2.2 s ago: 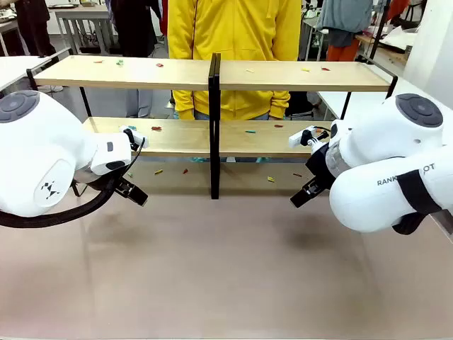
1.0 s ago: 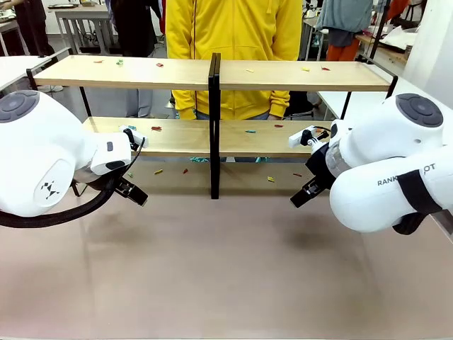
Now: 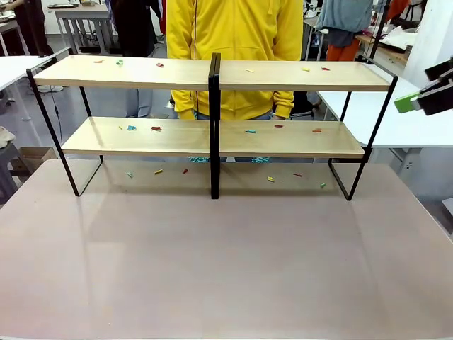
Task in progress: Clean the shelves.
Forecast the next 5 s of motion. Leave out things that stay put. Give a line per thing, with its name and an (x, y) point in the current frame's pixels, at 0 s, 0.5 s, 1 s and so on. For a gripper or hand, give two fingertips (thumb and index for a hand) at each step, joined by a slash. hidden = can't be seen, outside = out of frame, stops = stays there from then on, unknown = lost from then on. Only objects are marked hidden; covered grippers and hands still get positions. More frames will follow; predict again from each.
turquoise microfiber duster: (200, 145) (204, 139) (217, 94) (229, 11) hidden hidden hidden hidden (170, 0) (168, 0) (166, 0)
hand on the left: outside outside (212, 84)/(210, 91) (224, 0)/(231, 5) (211, 0)/(212, 3) (197, 0)/(192, 1) (188, 0)/(178, 1) (191, 1)/(183, 4) (195, 2)/(189, 8) stops
robot's left gripper: outside outside (0, 76)/outside (0, 77)/outside (0, 76)/outside (0, 76)/outside (0, 76)/outside (22, 36)/(41, 54) outside/(62, 13) outside/(92, 15) outside/(139, 11)
robot's right gripper: (426, 78)/(397, 105) (425, 79)/(399, 104) (420, 81)/(395, 106) (423, 67)/(395, 87) (431, 62)/(397, 70) stops

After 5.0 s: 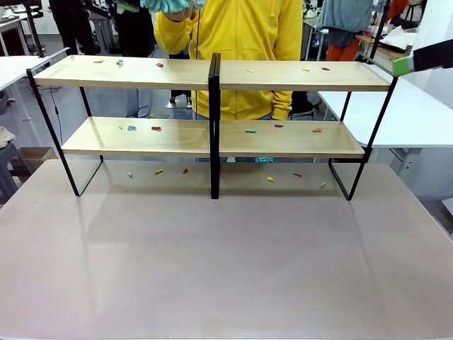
turquoise microfiber duster: (166, 0) (162, 2) (160, 4) (160, 4) (147, 2) hidden hidden hidden hidden (47, 201) (63, 215)
turquoise microfiber duster: (264, 145) (264, 145) (264, 145) (266, 145) hidden hidden hidden hidden (218, 137) (244, 79) (231, 19)
hand on the left: (196, 4)/(190, 10) (197, 6)/(191, 12) (199, 7)/(192, 13) (202, 8)/(193, 14) (222, 78)/(215, 85) outside outside outside outside (223, 52)/(217, 58) (236, 10)/(226, 16)
robot's left gripper: outside/(139, 11) outside/(148, 24) outside/(153, 17) (157, 1)/(156, 8) outside/(149, 5) outside outside outside outside outside outside

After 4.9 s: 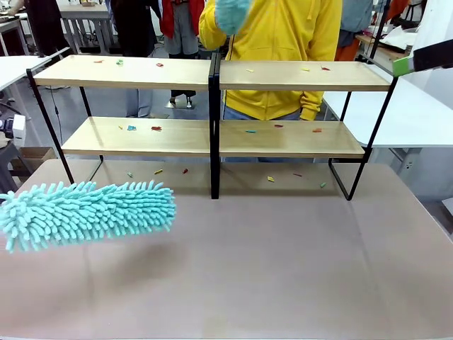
turquoise microfiber duster: (53, 218) (103, 200) (110, 205) (131, 200) (157, 196) (173, 195) (178, 195) (178, 194) (165, 193) (137, 194) (112, 195)
turquoise microfiber duster: (231, 13) (231, 42) (259, 45) (297, 46) (327, 50) (345, 54) (352, 53) (355, 39) (308, 70) (224, 147) (193, 149)
pale yellow scrap: (250, 71) (250, 71) hidden hidden hidden hidden hidden hidden (384, 196) stops
yellow scrap: (306, 69) (306, 69) (306, 69) hidden hidden hidden hidden (384, 204) (387, 211) stops
red scrap: (326, 69) (326, 69) (326, 69) hidden hidden hidden hidden hidden (369, 189) stops
hand on the left: (234, 8)/(224, 14) (245, 18)/(234, 21) (260, 20)/(248, 28) (290, 22)/(279, 32) (316, 25)/(304, 36) (331, 27)/(319, 39) (335, 26)/(325, 38) (325, 24)/(319, 35) (280, 63)/(275, 72) (236, 122)/(229, 129) outside
robot's left gripper: outside (69, 222)/(67, 222) (90, 225)/(86, 226) (113, 219)/(109, 219) (150, 210)/(146, 211) (171, 212)/(166, 213) (170, 215)/(166, 216) (173, 213)/(169, 213) (164, 209)/(160, 210) (127, 216)/(122, 218) (104, 211)/(100, 213)

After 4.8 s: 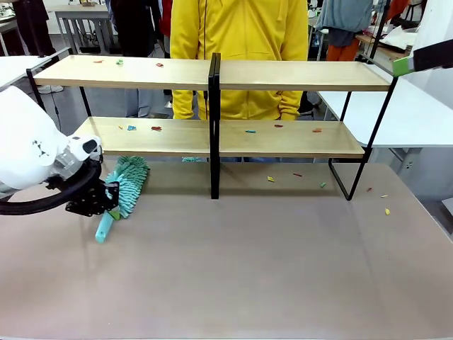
turquoise microfiber duster: (123, 195) (96, 195) (78, 198) (65, 192) (67, 193) (56, 209) (23, 226) (16, 214) (8, 202) (9, 198) (18, 204)
turquoise microfiber duster: (193, 149) hidden hidden (205, 147) (230, 96) (235, 96) (248, 105) (272, 109) (297, 113) (318, 117) (331, 119)
hand on the left: outside outside outside (204, 130)/(197, 136) (210, 62)/(203, 68) (232, 60)/(223, 64) (247, 68)/(239, 73) (269, 76)/(261, 81) (291, 85)/(284, 90) (309, 92)/(303, 96) (319, 95)/(313, 98)
robot's left gripper: (115, 217)/(110, 218) (90, 211)/(85, 213) (66, 219)/(61, 221) (53, 210)/(48, 212) (55, 212)/(50, 214) (45, 227)/(40, 229) outside outside outside outside outside

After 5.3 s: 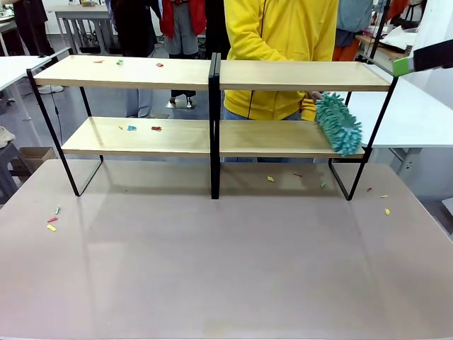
turquoise microfiber duster: hidden hidden hidden (35, 171) (52, 226) (84, 228) (188, 272) (225, 263) (237, 248) (253, 227) (268, 207)
turquoise microfiber duster: (335, 120) (327, 114) (278, 112) (203, 147) hidden hidden (202, 149) (190, 93) (176, 96) (153, 100) (130, 105)
tiny yellow scrap: (120, 127) (120, 127) (120, 127) hidden (120, 127) hidden (120, 127) hidden hidden hidden (100, 127)
hand on the left: (323, 96)/(316, 98) (304, 92)/(298, 95) (275, 93)/(268, 97) outside outside outside outside (188, 83)/(181, 87) (171, 56)/(162, 59) (158, 58)/(149, 62) (145, 61)/(136, 64)
robot's left gripper: outside outside outside outside outside outside (174, 300)/(171, 298) (181, 298)/(178, 295) (249, 270)/(244, 269) (265, 249)/(259, 249) (269, 226)/(264, 227)

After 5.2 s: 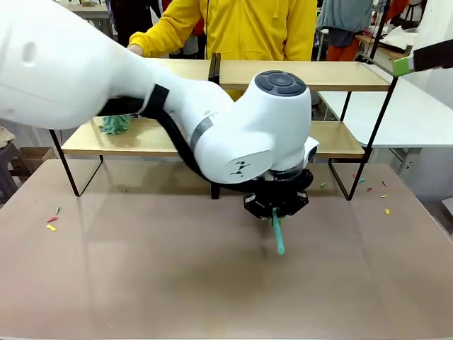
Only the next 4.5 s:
turquoise microfiber duster: (275, 198) (278, 196) (282, 193) (283, 190) (285, 188) (288, 186) (291, 192) (290, 204) (297, 215) (304, 199)
turquoise microfiber duster: (120, 106) hidden hidden (165, 103) (190, 138) hidden hidden (192, 98) (181, 21) hidden
tiny yellow scrap: (100, 127) (93, 149) (86, 171) (82, 184) stops
green scrap: (323, 185) (323, 185) (323, 185) (323, 185) (323, 185) (323, 185) hidden hidden hidden (351, 215)
hand on the left: (140, 62)/(131, 65) outside outside outside (189, 125)/(183, 132) outside outside (181, 76)/(174, 83) (172, 6)/(165, 14) (170, 5)/(161, 10)
robot's left gripper: (277, 222)/(271, 223) (283, 214)/(278, 215) (287, 220)/(282, 219) (276, 217)/(272, 216) (275, 207)/(271, 205) (278, 205)/(273, 203) (272, 205)/(269, 204) (266, 216)/(263, 214) (252, 219)/(250, 217) (264, 211)/(262, 208)

